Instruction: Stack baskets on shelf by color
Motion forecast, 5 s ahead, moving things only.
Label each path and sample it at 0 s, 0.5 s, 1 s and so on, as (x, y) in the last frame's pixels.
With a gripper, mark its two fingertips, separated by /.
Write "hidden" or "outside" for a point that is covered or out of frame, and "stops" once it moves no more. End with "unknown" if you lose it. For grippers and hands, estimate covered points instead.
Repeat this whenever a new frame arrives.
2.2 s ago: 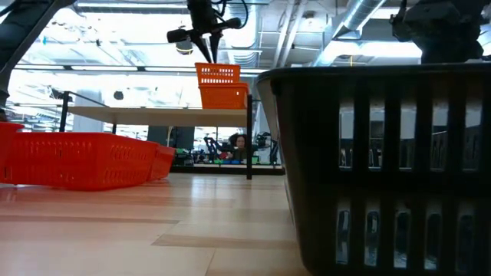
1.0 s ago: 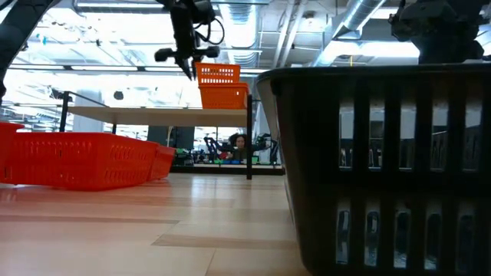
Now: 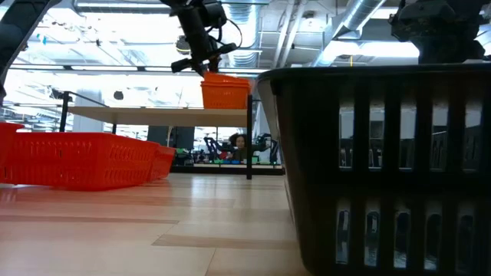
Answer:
robot's left gripper: (215, 88)/(217, 87) (207, 67)/(208, 66) (227, 24)/(229, 21) (236, 1)/outside outside outside (235, 2)/outside (181, 47)/(189, 39) (152, 104)/(154, 102) (141, 135)/(138, 136) (142, 151)/(139, 153)
robot's right gripper: (420, 89)/(426, 92) (420, 89)/(426, 92) (421, 89)/(426, 92) (418, 87)/(422, 90) (393, 73)/(398, 80) (381, 64)/(385, 72) (381, 64)/(385, 72) (381, 64)/(385, 72) (376, 63)/(382, 71) stops

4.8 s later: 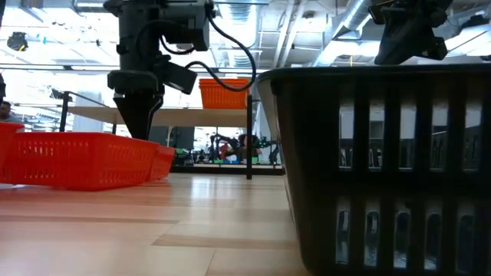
red plastic basket: (138, 162) (132, 162) (139, 162) (162, 120) (169, 87) (164, 78) (159, 69) (166, 84) (175, 91) (177, 93) (176, 96)
red plastic basket: (80, 160) (80, 157) (95, 159) (111, 162) stops
robot's left gripper: (143, 146)/(140, 148) (145, 152)/(144, 152) (155, 152)/(155, 152) (202, 100)/(202, 100) (225, 16)/(225, 16) (200, 28)/(200, 28) (189, 54)/(189, 54) (195, 75)/(195, 75) (204, 79)/(204, 79) (205, 78)/(205, 78) (200, 79)/(208, 77)

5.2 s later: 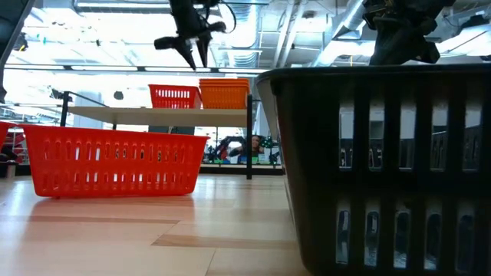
red plastic basket: (114, 162) (114, 162) (114, 162) (114, 162) (116, 162) (118, 161) (120, 161) (172, 105) (225, 15) (200, 38) (180, 71)
robot's left gripper: (197, 71)/(205, 68) (201, 19)/(209, 11) outside (148, 80)/(153, 77) (127, 139)/(129, 137) (132, 148)/(135, 147) (120, 162)/(120, 162) (157, 111)/(157, 111) (209, 29)/(209, 29) (181, 40)/(181, 40) (168, 70)/(168, 70)
robot's right gripper: (370, 70)/(375, 77) (358, 58)/(362, 67) outside (318, 18)/(317, 41) (374, 40)/(366, 61) (414, 15)/(410, 42) (417, 16)/(413, 41) (409, 22)/(406, 44) (405, 24)/(404, 45) (397, 32)/(399, 50) (394, 35)/(398, 53)

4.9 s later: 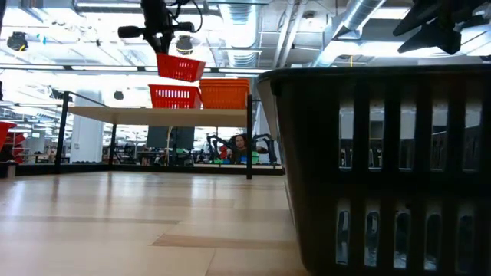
red plastic basket: (180, 67) (180, 84) (180, 88) (179, 92) stops
red plastic basket: (2, 146) (2, 146) (2, 146) (2, 146) (2, 146) (2, 146) (2, 146) (2, 146) (2, 146) (4, 152) (23, 157)
robot's left gripper: (165, 65)/(165, 65) (166, 85)/(166, 85) (166, 88)/(166, 88) (162, 88)/(170, 87) (167, 75)/(177, 71) (169, 28)/(172, 16) outside outside outside outside (27, 156)/(26, 156)

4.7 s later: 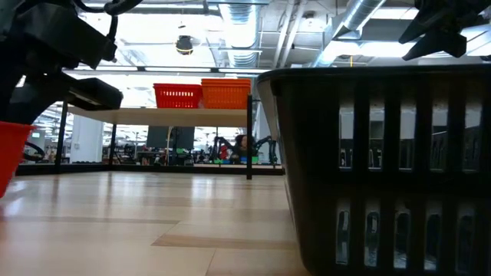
red plastic basket: (6, 156) (35, 157) (123, 160) (220, 108) (255, 19) (227, 15) (196, 50) (187, 76) (185, 87) (186, 88) (184, 91)
robot's left gripper: outside (56, 157)/(54, 157) (160, 152)/(159, 152) (207, 122)/(207, 122) (263, 9)/(263, 8) (220, 5)/(220, 5) (176, 47)/(176, 47) (168, 84)/(168, 83) (175, 86)/(175, 86) (169, 86)/(170, 86) (168, 87)/(169, 87)

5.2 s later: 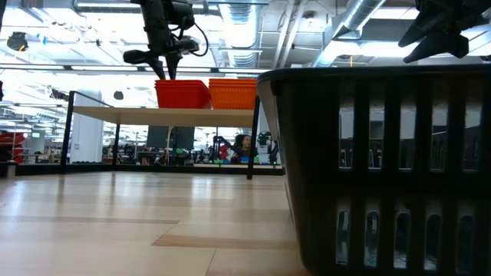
black plastic basket: (387, 169) (387, 169) (387, 169) (387, 169) (387, 169) (388, 169) (160, 161) (104, 159) (70, 150) (82, 160) (87, 163)
black plastic basket: hidden hidden hidden hidden hidden hidden (387, 175) (379, 171) (244, 167) (220, 167) (222, 167)
robot's left gripper: (167, 87)/(172, 86) (173, 84)/(184, 80) (207, 26)/(214, 14) outside outside outside outside outside outside outside outside
robot's right gripper: (399, 46)/(404, 62) (399, 46)/(404, 62) (399, 46)/(404, 62) (470, 65)/(470, 84) outside outside outside (319, 149)/(308, 155) (161, 125)/(162, 129) (184, 35)/(186, 43) outside

